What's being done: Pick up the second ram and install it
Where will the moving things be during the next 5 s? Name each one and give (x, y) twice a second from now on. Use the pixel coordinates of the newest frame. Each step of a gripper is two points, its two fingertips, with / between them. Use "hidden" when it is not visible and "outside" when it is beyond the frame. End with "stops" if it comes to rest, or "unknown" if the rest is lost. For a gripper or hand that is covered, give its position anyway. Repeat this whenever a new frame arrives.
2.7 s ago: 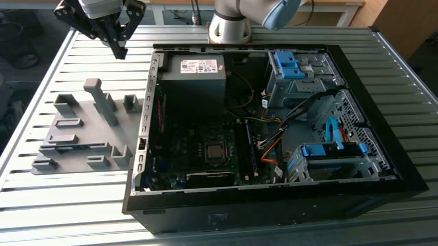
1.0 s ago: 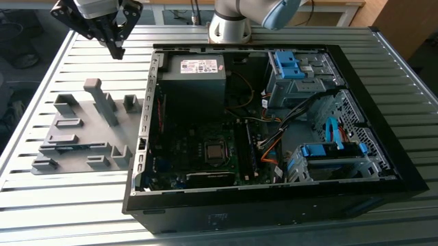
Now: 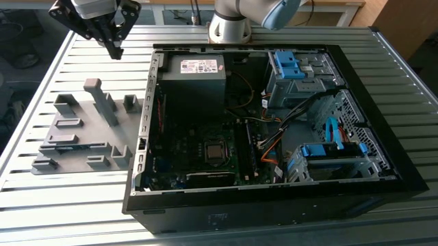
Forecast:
gripper: (120, 58)/(120, 58) (119, 58)/(119, 58) (118, 59)/(117, 59) (117, 59)/(116, 59) (116, 59)/(115, 59) (114, 59)/(114, 59) (113, 59)/(113, 59) (112, 59)/(111, 59) (110, 59)/(110, 59) stops

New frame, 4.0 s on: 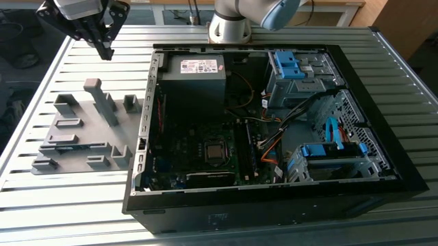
gripper: (110, 59)/(110, 59) (109, 59)/(109, 59) (107, 59)/(107, 59) (105, 59)/(105, 59) (102, 60)/(102, 60) (100, 61)/(100, 61) (97, 62)/(96, 62) (93, 62)/(93, 62) (89, 65)/(89, 65) (85, 65)/(84, 65) (83, 66)/(83, 66)

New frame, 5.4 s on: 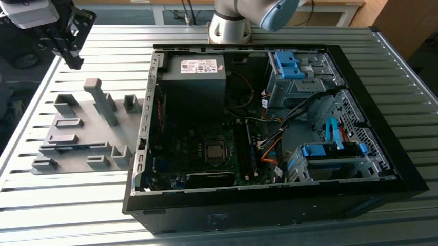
gripper: (80, 68)/(80, 68) (72, 69)/(71, 69) (62, 70)/(62, 70) (56, 72)/(56, 72) (50, 73)/(50, 73) (42, 74)/(42, 74) (39, 74)/(38, 74) stops

